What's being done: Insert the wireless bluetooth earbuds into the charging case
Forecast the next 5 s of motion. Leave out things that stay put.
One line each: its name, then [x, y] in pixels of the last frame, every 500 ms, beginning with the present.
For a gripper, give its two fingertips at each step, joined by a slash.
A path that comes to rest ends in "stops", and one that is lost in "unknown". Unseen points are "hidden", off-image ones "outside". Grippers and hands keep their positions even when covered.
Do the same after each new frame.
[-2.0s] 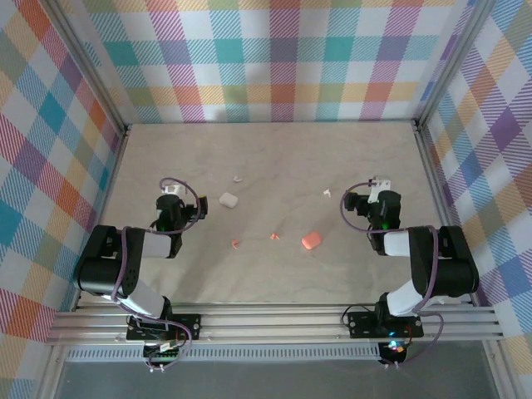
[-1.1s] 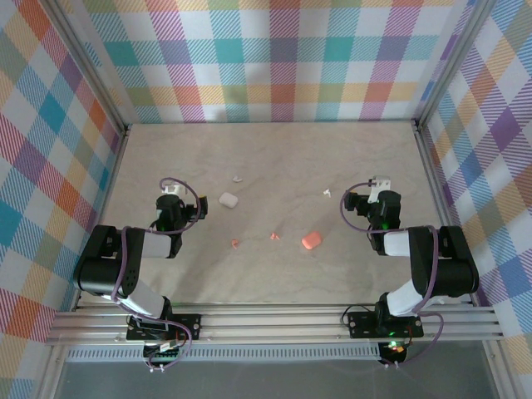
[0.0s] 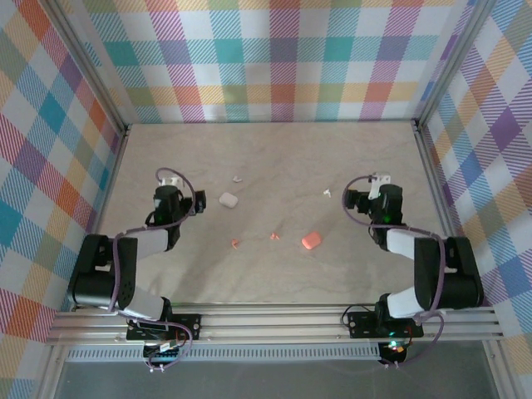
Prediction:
pink charging case: [311, 240] [311, 240] [311, 240] [311, 240] [311, 242] [298, 222] [283, 199] [273, 184] [267, 177] [260, 174] [261, 173]
robot's left gripper: [169, 194]/[197, 192] [180, 199]/[203, 193] [220, 236]/[242, 234] [228, 247]/[251, 244] [231, 240]/[254, 238] [245, 216]/[264, 222] [269, 192]/[283, 201] [278, 188]/[283, 192] [268, 181]/[270, 183] stops
robot's right gripper: [351, 189]/[379, 190] [317, 195]/[343, 195] [302, 242]/[327, 234] [301, 245]/[323, 236] [304, 244]/[318, 239] [281, 209]/[296, 209] [271, 190]/[283, 195] [269, 183]/[280, 190] [278, 175]/[290, 183] [277, 172]/[280, 172] [272, 175]/[274, 174]

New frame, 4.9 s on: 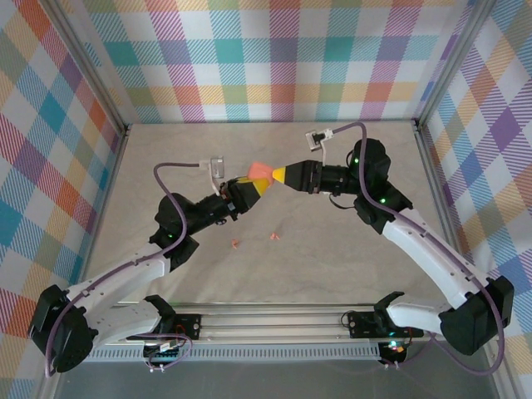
pink charging case: [260, 173] [263, 175] [265, 177] [265, 188] [265, 203] [264, 212] [263, 214] [263, 212] [263, 211] [259, 213] [258, 218]
robot's left gripper: [266, 179]/[266, 180] [269, 180]/[269, 181] [254, 180]/[262, 188] [221, 197]/[240, 210] [227, 212]/[249, 231] [249, 208]/[255, 219] [253, 206]/[255, 216] [257, 208]/[259, 217] [260, 212]/[261, 216] [252, 217]/[253, 219] [254, 221]/[255, 224]
robot's right gripper: [274, 174]/[276, 173] [269, 175]/[270, 175] [271, 179]/[272, 178] [272, 188]/[273, 185] [269, 207]/[270, 204] [269, 217]/[269, 212] [271, 214]/[271, 209] [269, 212]/[269, 208] [269, 211]/[269, 207] [266, 211]/[268, 201] [264, 213]/[266, 204]

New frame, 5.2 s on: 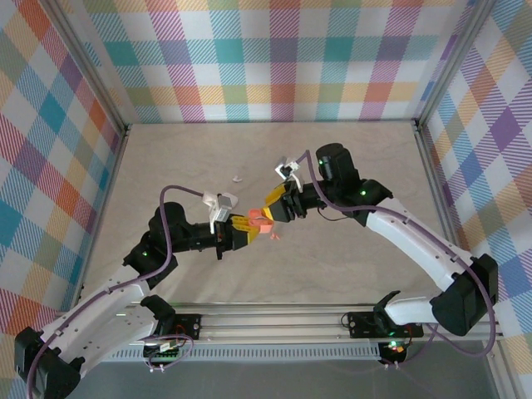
pink charging case: [260, 221] [255, 218] [247, 222] [238, 227] [230, 232] [229, 234] [230, 235] [231, 234] [229, 233] stops
robot's left gripper: [257, 227]/[258, 230] [252, 225]/[253, 228] [247, 225]/[249, 227] [234, 234]/[236, 237] [226, 240]/[228, 242] stops
robot's right gripper: [263, 209]/[267, 200] [263, 208]/[267, 200] [265, 202]/[274, 195] [272, 212]/[284, 208] [269, 228]/[280, 226] [268, 231]/[279, 229] [269, 236]/[279, 235] [268, 239]/[279, 238] [266, 241]/[277, 241] [270, 232]/[282, 230] [267, 238]/[278, 233]

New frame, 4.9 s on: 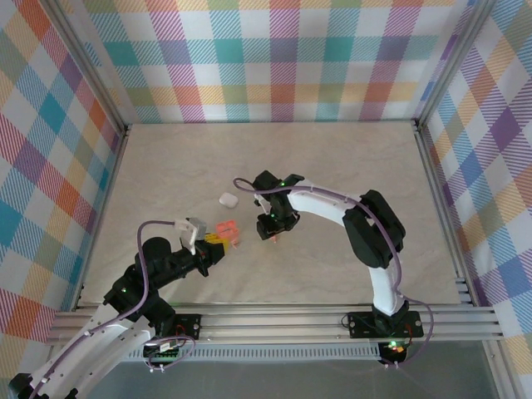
pink charging case: [227, 231] [227, 230] [227, 230] [227, 230] [232, 230] [239, 229] [246, 219] [253, 208] stops
pink earbud: [274, 238] [275, 239] [276, 239] [275, 239] hidden hidden hidden hidden hidden hidden [258, 202]
robot's left gripper: [225, 239]/[228, 240] [226, 238]/[228, 240] [225, 238]/[228, 240] [225, 238]/[228, 240] [228, 238]/[230, 240] [237, 236]/[239, 238] [244, 226]/[246, 228] [252, 215]/[254, 217] stops
robot's right gripper: [266, 236]/[277, 231] [267, 239]/[277, 234] [268, 239]/[278, 235] [270, 238]/[276, 235] [271, 237]/[275, 235] [272, 227]/[275, 225] [276, 201]/[280, 199] [273, 192]/[275, 191] [264, 195]/[266, 193] [262, 199]/[264, 196] [261, 204]/[263, 201]

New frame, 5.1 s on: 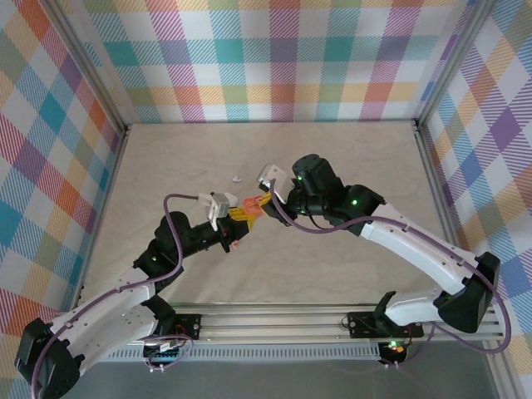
pink charging case: [254, 207] [254, 209] [254, 211] [252, 211] [249, 210] [244, 205] [233, 210] [220, 224] [211, 234] stops
pink earbud: [258, 202] [258, 204] [258, 206] [256, 207] [254, 206] [249, 201] [238, 206] [225, 219] [215, 229] stops
robot's left gripper: [252, 214]/[254, 216] [251, 215]/[253, 217] [252, 218]/[253, 220] [250, 218]/[251, 221] [249, 217]/[250, 219] [244, 213]/[246, 215] [232, 219]/[234, 221] [220, 232]/[222, 235] [209, 243]/[212, 245] stops
robot's right gripper: [261, 204]/[263, 200] [262, 207]/[264, 203] [262, 212]/[264, 207] [259, 213]/[263, 207] [257, 217]/[261, 208] [256, 210]/[262, 200] [254, 198]/[261, 192] [241, 203]/[249, 202] [230, 226]/[241, 225] [232, 234]/[244, 232] [229, 240]/[242, 237]

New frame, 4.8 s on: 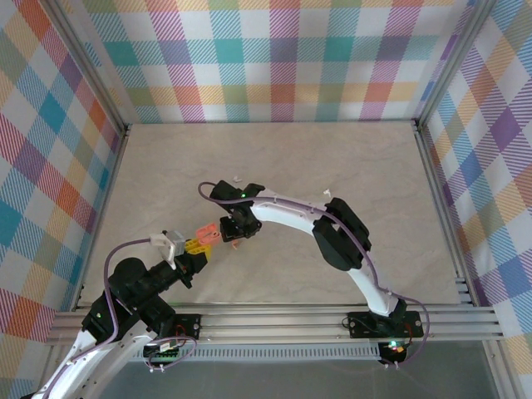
pink charging case: [208, 234] [207, 234] [206, 234] [206, 234] [214, 229] [231, 224] [248, 213] [256, 202] [258, 192] [255, 191] [251, 190]
pink earbud: [212, 229] [211, 229] [210, 229] [210, 229] [218, 224] [236, 219] [252, 209] [260, 197] [262, 187] hidden hidden
pink earbud: [235, 244] [235, 244] [235, 244] [237, 243] [261, 228] [281, 237] hidden hidden [269, 183] hidden hidden
robot's left gripper: [207, 243]/[210, 245] [207, 243]/[209, 245] [206, 243]/[208, 245] [206, 243]/[208, 245] [212, 238]/[214, 240] [231, 232]/[233, 234] [246, 224]/[248, 225] [254, 210]/[256, 212] [256, 200]/[258, 203] [257, 199]/[259, 202] [252, 197]/[254, 200]
robot's right gripper: [229, 238]/[241, 235] [229, 242]/[241, 239] [230, 243]/[240, 241] [233, 240]/[238, 238] [259, 223]/[264, 222] [280, 235]/[285, 235] [289, 219]/[293, 220] [287, 186]/[291, 186] [272, 178]/[275, 176] [248, 183]/[251, 181] [244, 182]/[247, 180]

